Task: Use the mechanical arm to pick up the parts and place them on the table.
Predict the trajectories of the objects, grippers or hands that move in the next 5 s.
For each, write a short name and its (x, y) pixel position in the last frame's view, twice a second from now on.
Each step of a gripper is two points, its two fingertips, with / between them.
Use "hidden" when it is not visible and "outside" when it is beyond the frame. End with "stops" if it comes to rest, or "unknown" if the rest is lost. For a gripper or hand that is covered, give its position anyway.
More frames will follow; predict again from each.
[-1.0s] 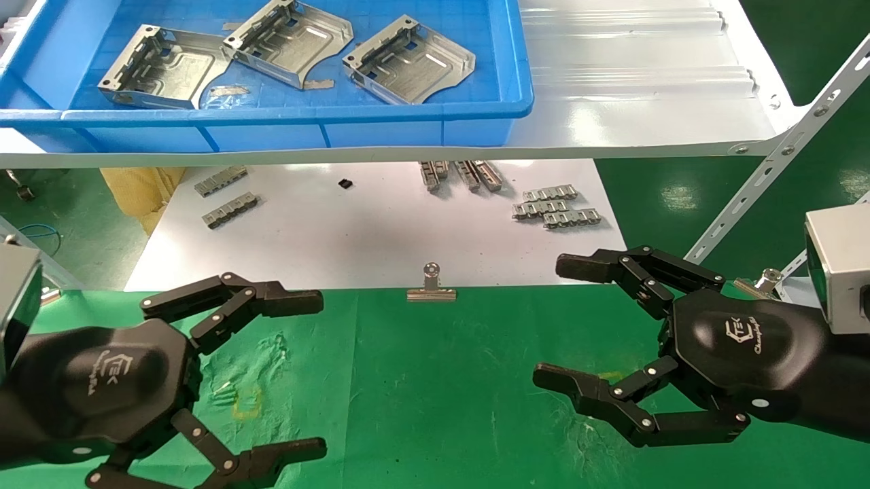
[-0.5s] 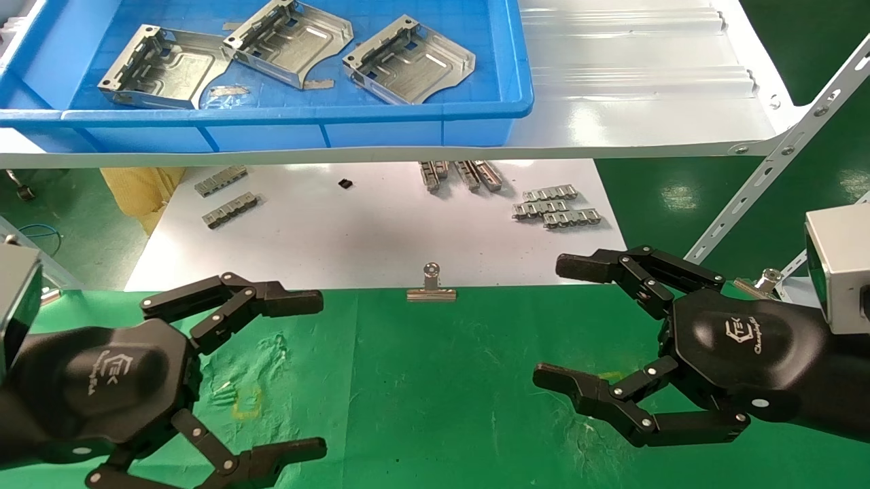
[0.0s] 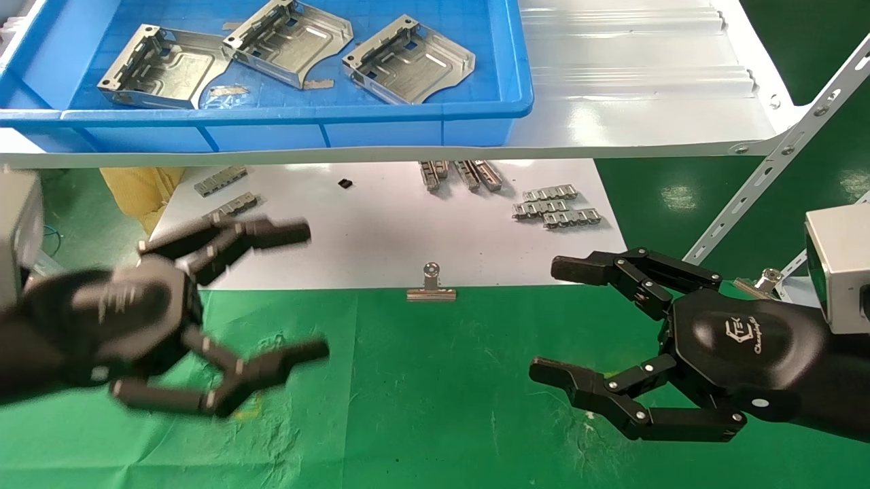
stamped metal bracket: (166, 68) (166, 68) (166, 68) (166, 68) (166, 68) (168, 70) (180, 82) (209, 111) (238, 139) (255, 239) (253, 379)
left gripper: (310, 231)/(329, 348) (252, 37)/(304, 80) (223, 36)/(257, 66) (195, 36)/(210, 51) (182, 41)/(185, 48) (185, 49)/(187, 55) (192, 49)/(197, 57) (221, 52)/(234, 69) (249, 55)/(270, 80) (283, 153)/(292, 181) (304, 316)/(291, 341)
right gripper: (552, 268)/(530, 369) (536, 278)/(521, 346) (532, 288)/(522, 334) (528, 297)/(523, 321) (526, 303)/(523, 314) stops

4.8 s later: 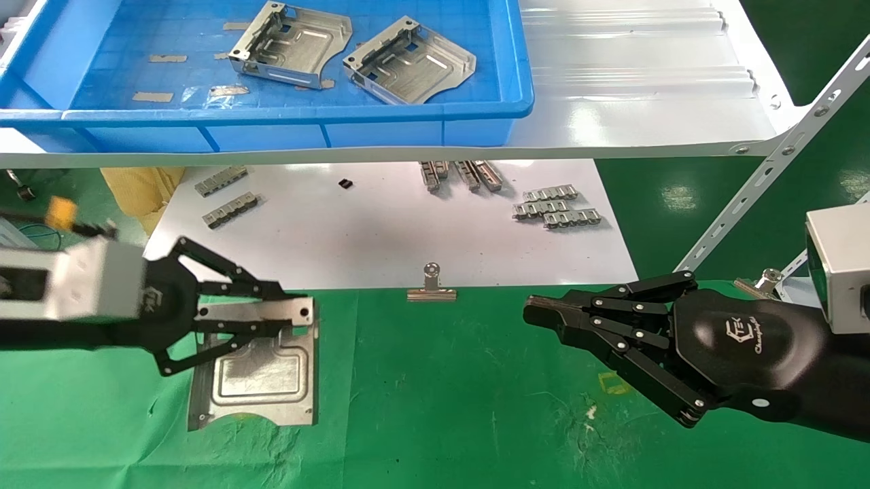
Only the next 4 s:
stamped metal bracket: (254, 363) (252, 403) (250, 424) (246, 415) (250, 417) stops
left gripper: (307, 296)/(292, 323) (300, 345)/(288, 368) (295, 372)/(288, 393) (293, 359)/(290, 388) (287, 337)/(284, 393) (306, 309)/(308, 399) (319, 306)/(324, 411) (325, 305)/(334, 419) (327, 302)/(336, 428)
right gripper: (526, 303)/(523, 314) (526, 303)/(523, 314) (526, 303)/(523, 314) (526, 303)/(523, 314) (526, 303)/(523, 314) (526, 303)/(523, 314) (526, 299)/(522, 319) (533, 285)/(521, 337) (546, 271)/(526, 361)

